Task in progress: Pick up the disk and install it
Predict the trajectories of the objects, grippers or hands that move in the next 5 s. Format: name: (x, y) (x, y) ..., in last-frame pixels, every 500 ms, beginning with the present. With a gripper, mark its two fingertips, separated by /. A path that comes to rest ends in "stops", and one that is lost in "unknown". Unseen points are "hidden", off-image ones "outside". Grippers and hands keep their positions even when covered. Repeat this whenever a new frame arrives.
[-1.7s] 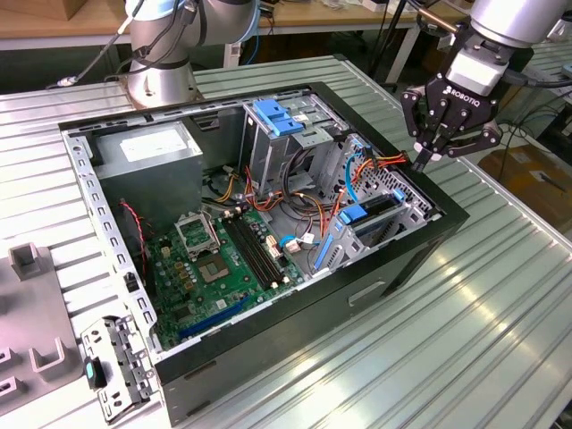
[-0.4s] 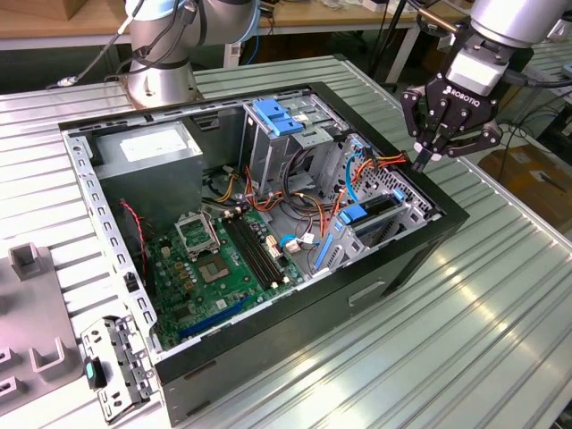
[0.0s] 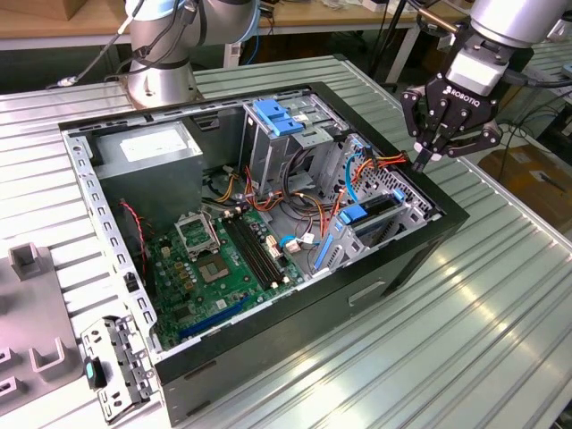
gripper: (419, 165)/(420, 166) (418, 162)/(418, 163) (415, 155)/(416, 155) (416, 151)/(417, 151) (417, 151)/(417, 152) (417, 151)/(417, 152) (416, 151)/(418, 152) (414, 150)/(419, 153) (412, 149)/(422, 154) stops

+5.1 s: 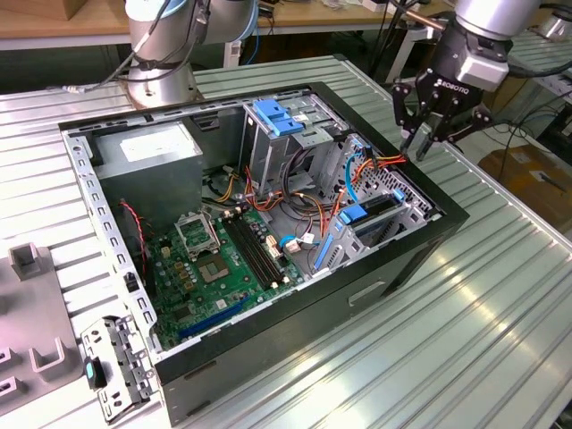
gripper: (405, 149)/(420, 154) (402, 154)/(417, 158) (402, 154)/(417, 158) (402, 154)/(417, 158) (403, 154)/(416, 158) (410, 151)/(414, 152) (410, 150)/(415, 151) (407, 151)/(411, 152) stops

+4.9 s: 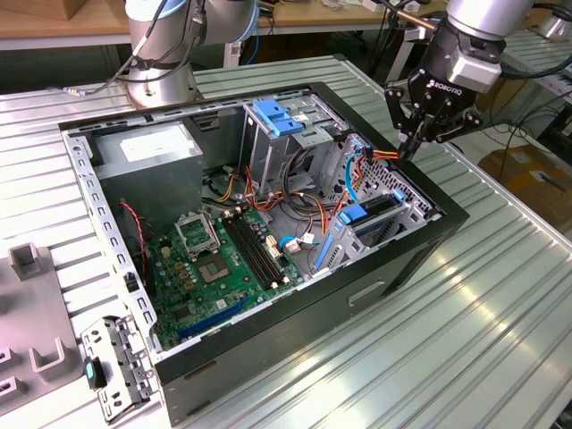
black power cable connector: (402, 156) (402, 156) (401, 157) (399, 158) (397, 160) (395, 161) (394, 162) stops
gripper: (403, 153)/(408, 154) (403, 153)/(408, 154) (401, 154)/(406, 155) (401, 154)/(405, 156) (400, 154)/(404, 156) (397, 155)/(401, 158) (397, 156)/(401, 158) stops

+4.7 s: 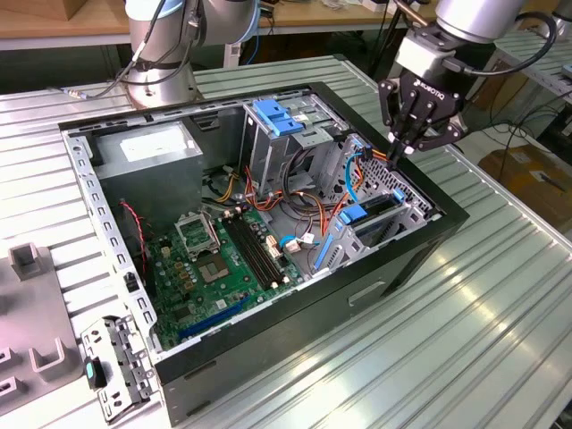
black power cable connector: (391, 163) (390, 163) (390, 163) (389, 163) (389, 163) (388, 163) (385, 167) (383, 171) (381, 178) (379, 181) (379, 182)
gripper: (394, 157)/(397, 159) (393, 157)/(397, 160) (393, 157)/(397, 160) (393, 157)/(397, 160) (393, 157)/(396, 160) (394, 159)/(397, 162) (388, 163)/(391, 166) (387, 168)/(390, 171) (385, 175)/(388, 179) stops

